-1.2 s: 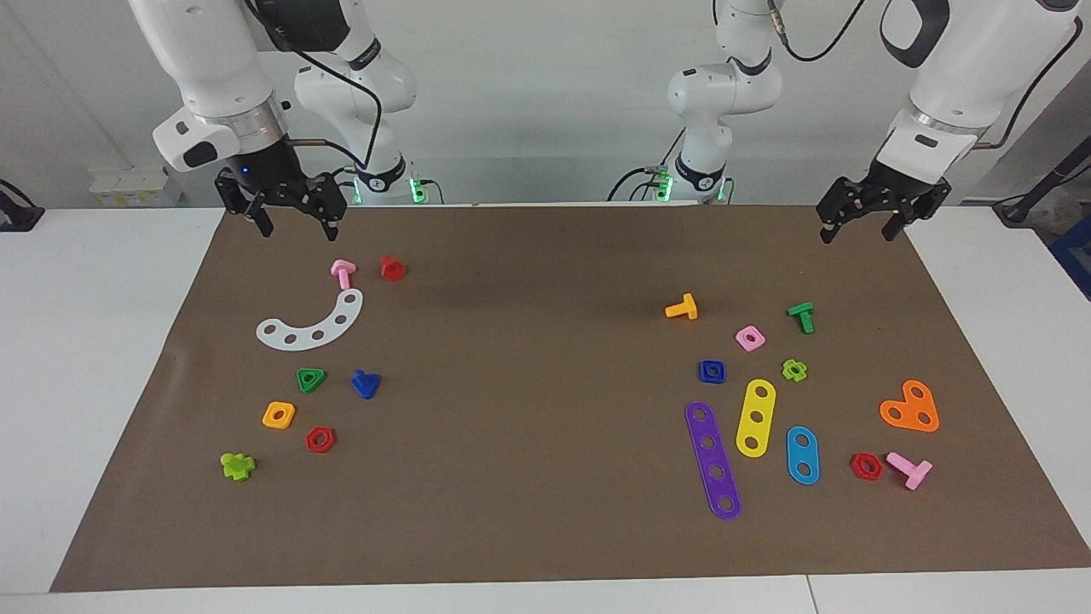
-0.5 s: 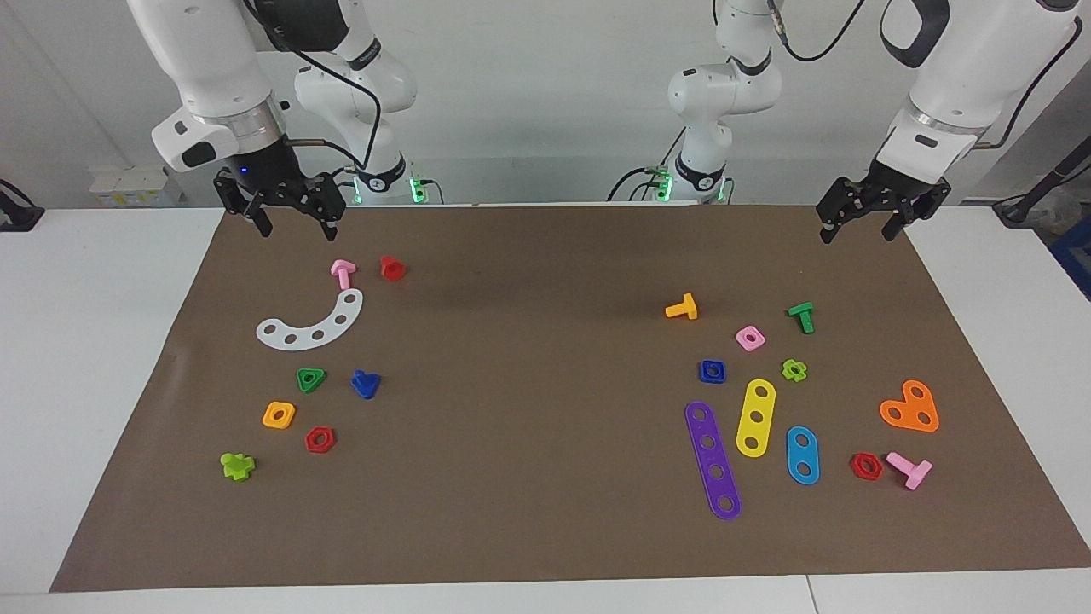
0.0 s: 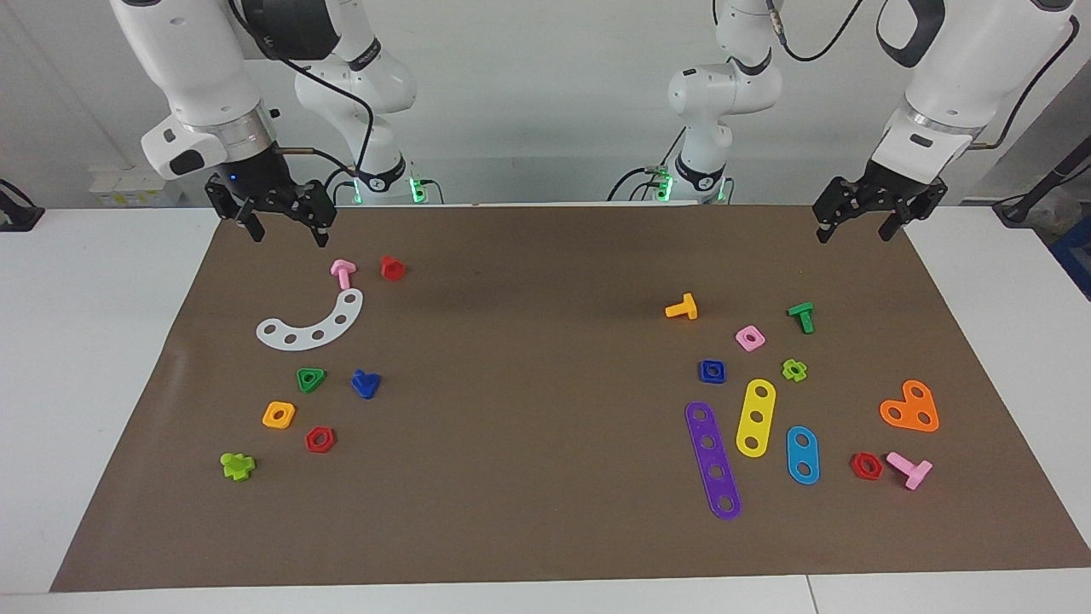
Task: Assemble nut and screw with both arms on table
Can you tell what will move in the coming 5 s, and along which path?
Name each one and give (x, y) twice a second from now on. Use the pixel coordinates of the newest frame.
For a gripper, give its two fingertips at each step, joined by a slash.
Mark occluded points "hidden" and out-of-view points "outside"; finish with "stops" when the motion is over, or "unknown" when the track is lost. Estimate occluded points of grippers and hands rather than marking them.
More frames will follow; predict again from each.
blue screw with triangular head: (365, 384) (365, 384) (365, 384) (365, 384) (365, 384) (367, 382) (384, 378) (512, 353) (541, 357) (545, 364) (547, 365)
blue square nut: (711, 370) (711, 370) (711, 370) (711, 370) (711, 370) (712, 371) (714, 372) (723, 374) (712, 376) (664, 374) (605, 363)
robot's left gripper: (826, 237)/(884, 234) (820, 245)/(877, 242) (785, 294)/(840, 294) (734, 344)/(785, 347) (702, 371)/(746, 374) (694, 369)/(732, 372) (701, 370)/(723, 373) (710, 371)/(733, 374) (702, 377)/(725, 379) (654, 373)/(677, 374) (589, 360)/(612, 361)
robot's right gripper: (262, 249)/(322, 254) (271, 299)/(328, 304) (292, 356)/(347, 358) (319, 382)/(366, 384) (342, 381)/(379, 382) (361, 380)/(370, 381) (396, 369)/(406, 369) (505, 349)/(515, 350) (541, 354)/(551, 355) (505, 350)/(535, 355) (419, 316)/(472, 324)

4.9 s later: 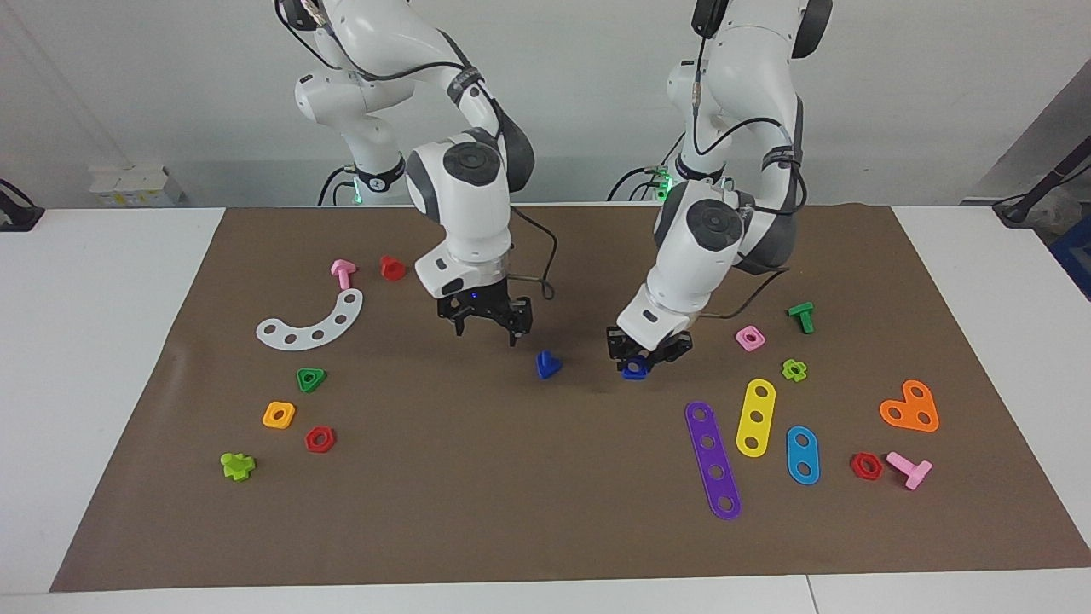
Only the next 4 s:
blue square nut: (634, 368) (572, 357) (552, 352) (551, 353) (552, 358) stops
robot's left gripper: (606, 362)/(629, 363) (544, 357)/(568, 358) (533, 351)/(556, 353) (540, 354)/(562, 355) (541, 356)/(563, 357) (546, 354)/(594, 356) (684, 339)/(736, 333) (808, 271)/(861, 264) (817, 242)/(874, 235)
robot's right gripper: (442, 325)/(493, 334) (352, 288)/(408, 293) (277, 257)/(336, 261) (261, 231)/(323, 233) stops

